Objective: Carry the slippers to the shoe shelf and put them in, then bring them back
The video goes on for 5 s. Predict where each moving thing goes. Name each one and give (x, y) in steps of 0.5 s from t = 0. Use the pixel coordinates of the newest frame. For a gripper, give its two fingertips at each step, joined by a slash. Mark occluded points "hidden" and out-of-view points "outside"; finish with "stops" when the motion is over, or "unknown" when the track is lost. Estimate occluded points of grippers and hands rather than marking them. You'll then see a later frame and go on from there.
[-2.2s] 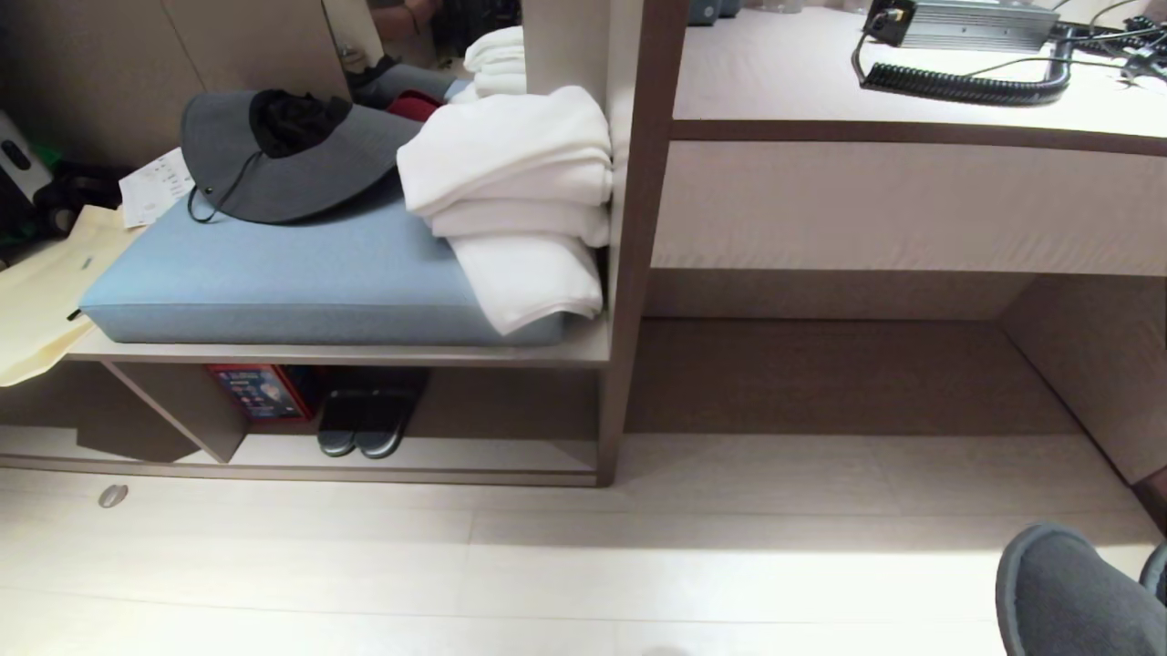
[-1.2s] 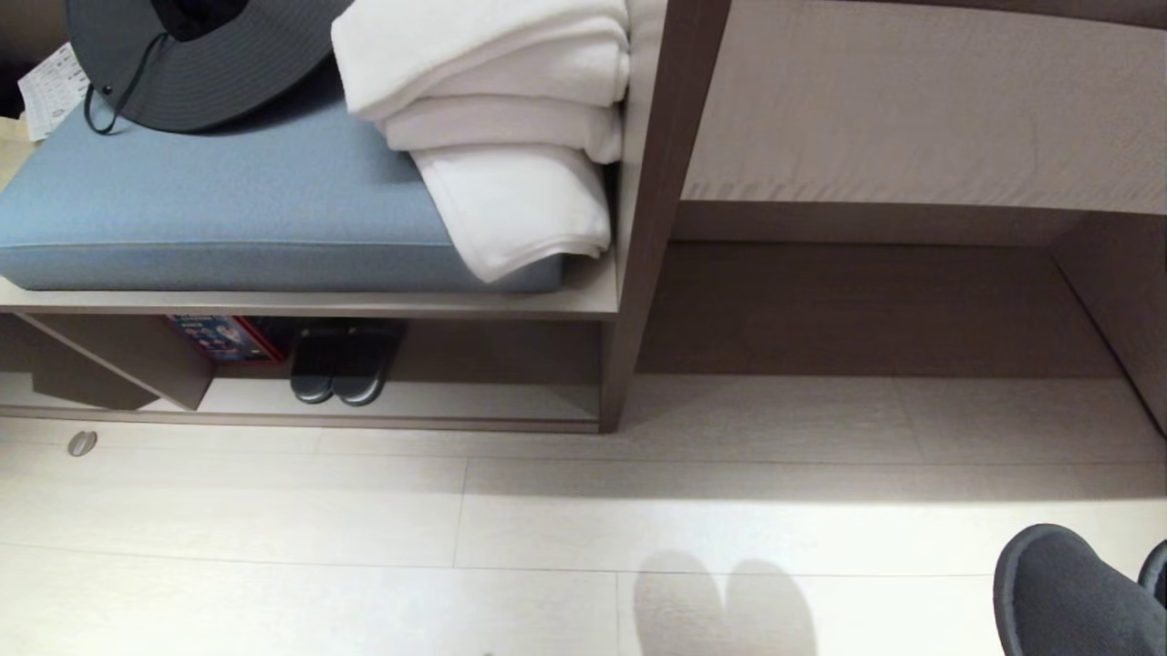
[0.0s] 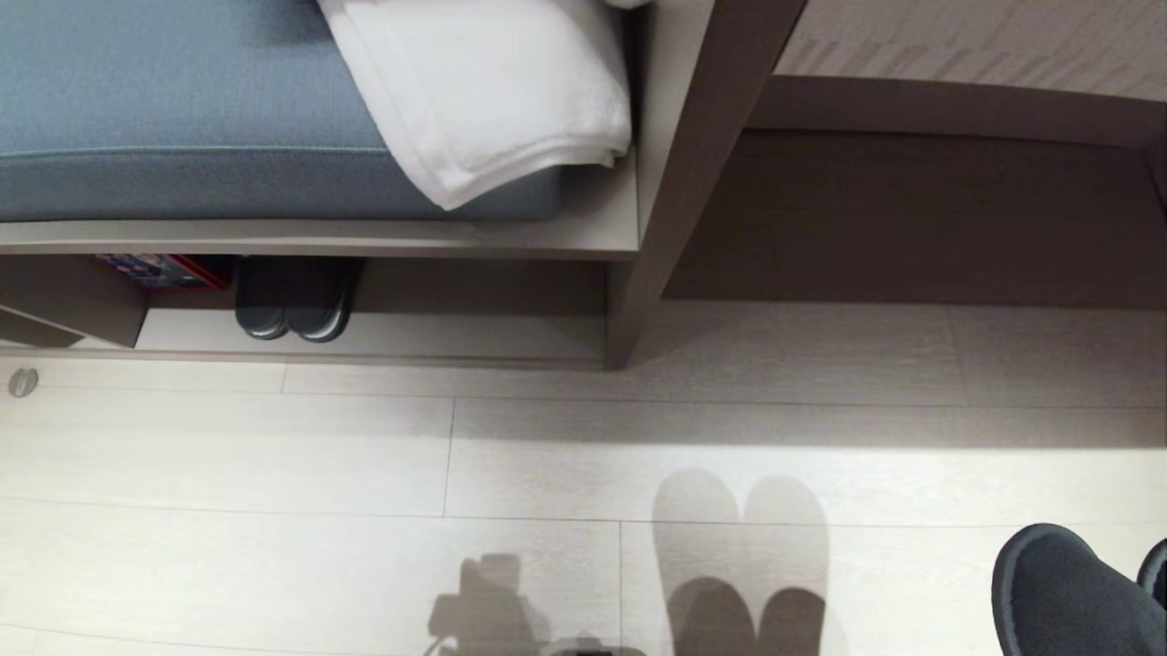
dark slipper: (1081, 610) (1080, 610) (1079, 610) (1079, 610) (1085, 604) (1122, 546) (1038, 415) (943, 331) (887, 285) (853, 268) (824, 272)
dark slipper: (1156, 579) (1156, 579) (1156, 579) (1156, 579) (1156, 579) hidden (1126, 377) (1054, 333) (989, 290) (950, 279) (929, 303)
robot's right gripper: outside outside outside outside outside outside (1078, 370)/(1083, 370) (977, 272)/(981, 272) (923, 244)/(926, 244) (886, 237)/(903, 238) (844, 293)/(900, 292)

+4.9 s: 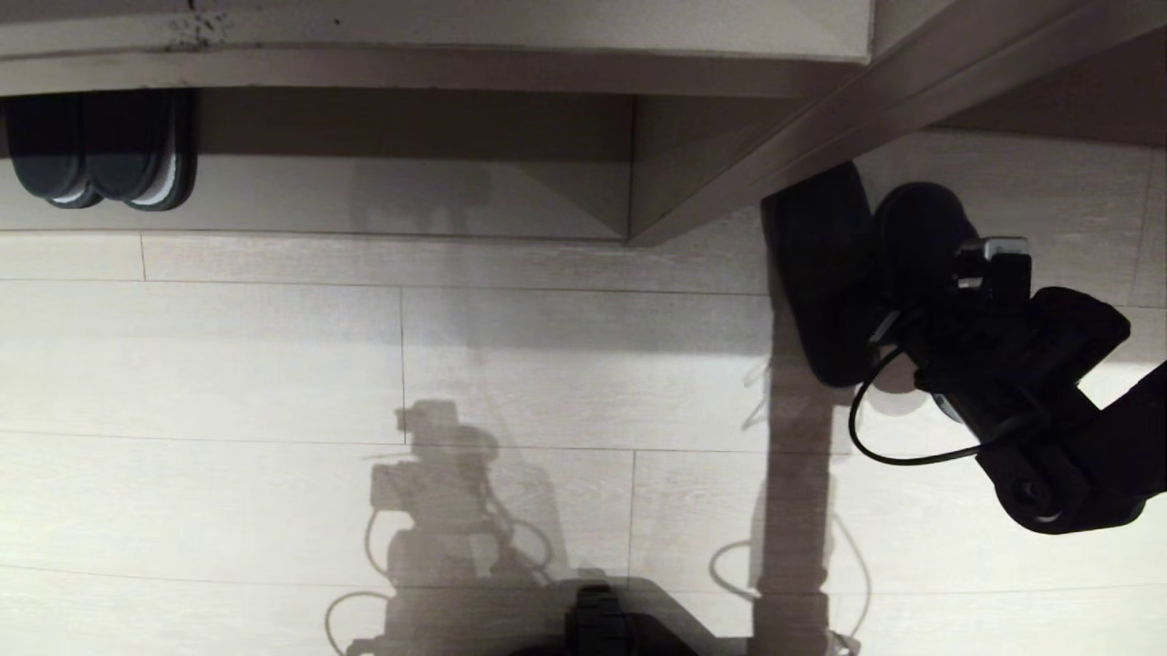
dark slipper: (824, 272) (824, 272) (824, 272) (824, 272) (824, 272) (824, 272) (824, 272) (819, 275) (792, 300) (770, 328) (754, 355)
dark slipper: (930, 301) (925, 310) (919, 319) (917, 323) (917, 323) (917, 323) (917, 323) (910, 326) (879, 350) (851, 373) (830, 397)
robot's right gripper: (853, 275)/(902, 275) (835, 330)/(904, 324) (856, 358)/(940, 345) (956, 345)/(1017, 333) (1148, 363)/(1152, 362) outside outside outside stops

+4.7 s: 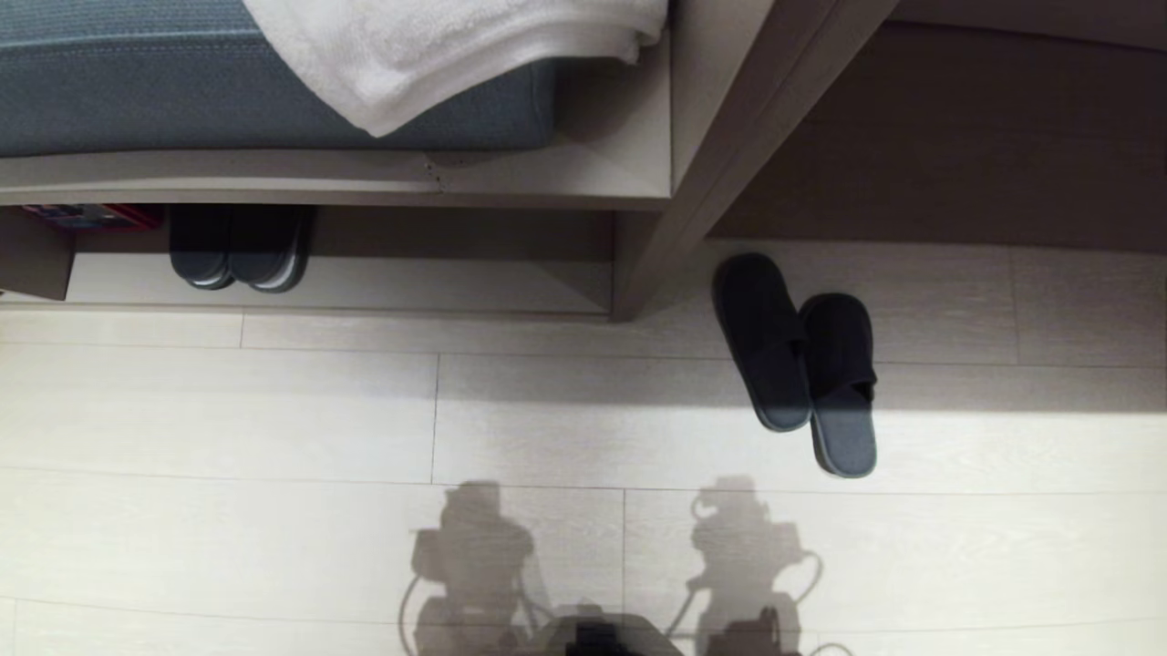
dark slipper: (760, 341) (748, 367) (736, 394) (726, 419) (720, 445) (715, 472) (712, 498) (708, 525) (705, 553) (704, 575) (704, 579)
dark slipper: (839, 384) (823, 408) (806, 431) (792, 454) (784, 479) (777, 505) (773, 531) (769, 558) (765, 582) (764, 604) (764, 609)

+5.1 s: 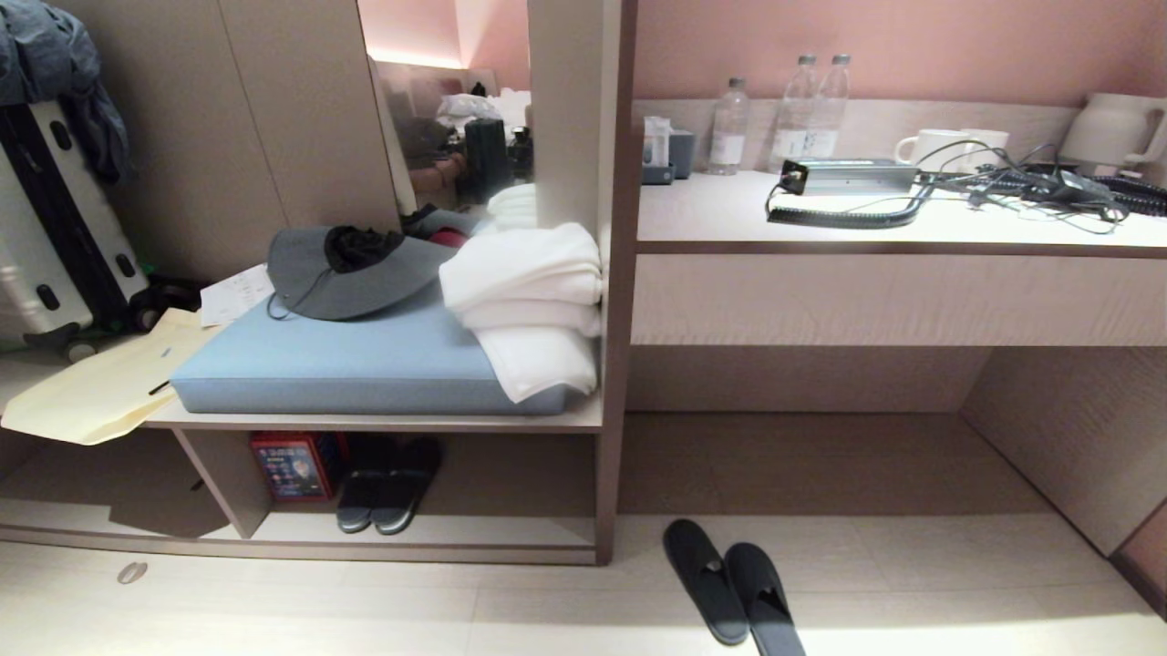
dark slipper: (704, 579) (726, 581) (768, 579) (809, 577) (850, 574) (886, 572) (886, 572) (886, 572) (871, 546) (849, 511) (832, 481)
dark slipper: (764, 609) (788, 610) (831, 609) (874, 605) (917, 601) (955, 596) (955, 596) (955, 596) (935, 568) (910, 533) (887, 500)

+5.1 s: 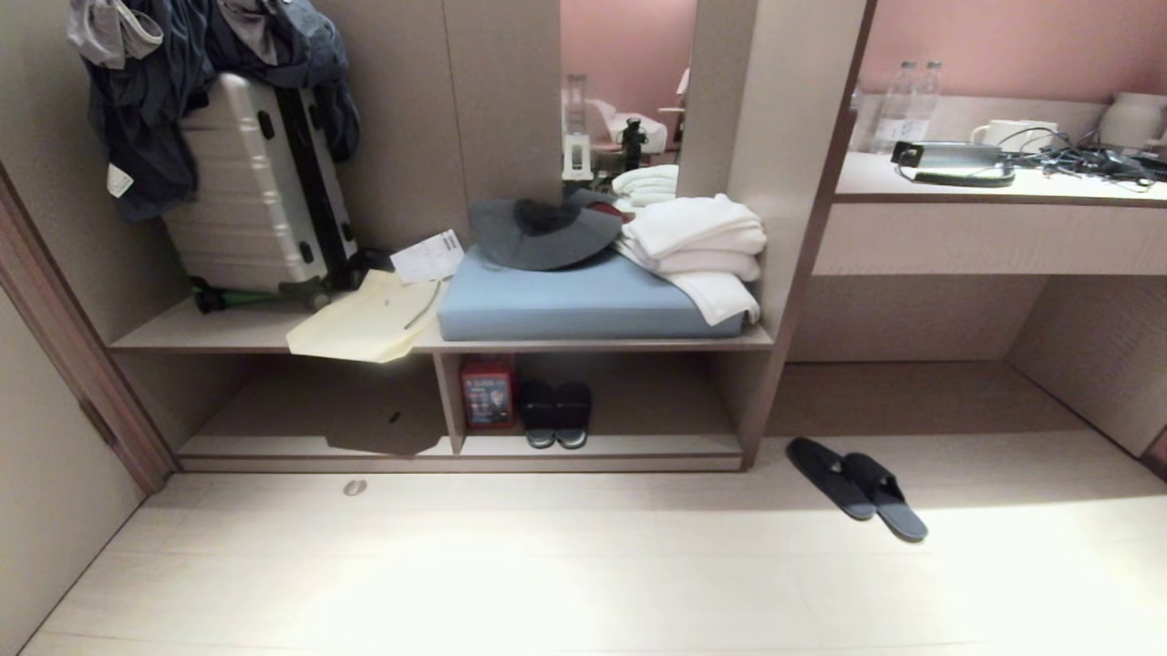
dark slipper: (830, 477) (815, 453) (801, 430) (788, 409) (780, 394) stops
dark slipper: (884, 496) (865, 468) (847, 444) (832, 422) (821, 406) stops

